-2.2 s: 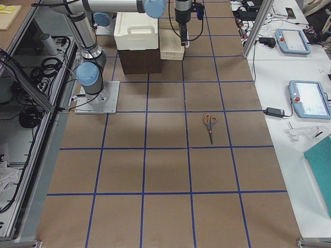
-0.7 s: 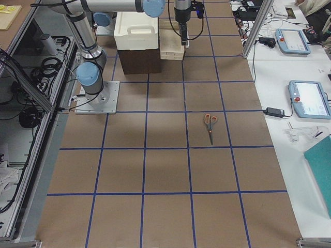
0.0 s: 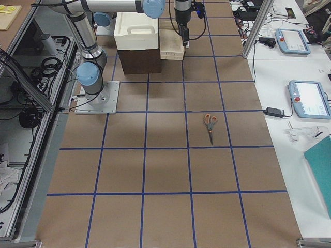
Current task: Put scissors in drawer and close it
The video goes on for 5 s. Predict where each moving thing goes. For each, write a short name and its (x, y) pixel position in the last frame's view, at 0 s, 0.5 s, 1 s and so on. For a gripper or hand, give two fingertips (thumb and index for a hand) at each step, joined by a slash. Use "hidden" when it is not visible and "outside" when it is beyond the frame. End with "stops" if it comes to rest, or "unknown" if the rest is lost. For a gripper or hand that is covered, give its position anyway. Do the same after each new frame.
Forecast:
left gripper: (184, 39)/(186, 46) (187, 57)/(195, 64) (190, 75)/(204, 82) (194, 92)/(211, 97) (198, 108)/(214, 110) (201, 123)/(218, 123) (202, 126)/(218, 126) (203, 129)/(218, 128) (203, 130)/(217, 129) (204, 129)/(215, 129) (206, 128)/(212, 128)

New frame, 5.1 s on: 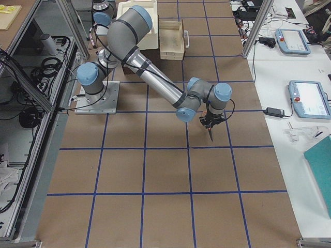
orange-handled scissors: (209, 124) (204, 97) (198, 71) (192, 48) (182, 38) (175, 30) (174, 31) (173, 35) (172, 40) stops
left gripper: (207, 128)/(212, 128) (201, 101)/(206, 101) (196, 74)/(201, 74) (190, 51)/(194, 51) (180, 41)/(185, 41) (173, 34)/(178, 34) (171, 33)/(176, 34) (169, 33)/(177, 34) (167, 33)/(179, 34) (173, 26)/(185, 32) (177, 27)/(185, 33)
person's hand: outside outside outside (293, 5)/(289, 5) (292, 7)/(289, 8) (292, 8)/(289, 10) (292, 7)/(289, 9) (292, 8)/(290, 9) (293, 8)/(290, 9) (295, 8)/(292, 10) (296, 9)/(293, 11)

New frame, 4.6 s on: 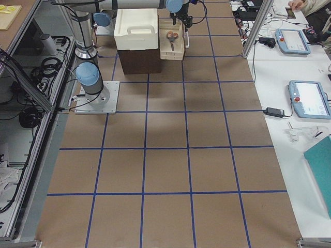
wooden drawer with white handle: (172, 40) (172, 40) (172, 40) (172, 40) (172, 40) (172, 40) (172, 40) (172, 40) (168, 40) (159, 39) (151, 39)
left gripper: (174, 25)/(186, 32) (177, 27)/(184, 33) (180, 28)/(182, 35) (181, 29)/(181, 36) (180, 30)/(180, 37) (179, 30)/(179, 37) (178, 30)/(178, 37) (176, 30)/(176, 37) stops
right gripper: outside outside outside outside outside outside outside (194, 47)/(192, 39) (189, 45)/(187, 37) (179, 43)/(178, 35) (169, 40)/(168, 33)

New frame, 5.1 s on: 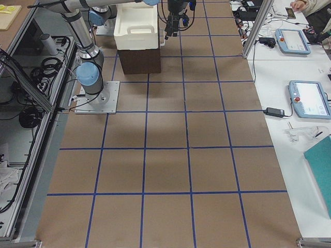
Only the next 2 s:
person's hand: (296, 9)/(293, 10) (295, 7)/(292, 8) (294, 6)/(290, 6) (293, 5)/(289, 4) (293, 4)/(289, 3)

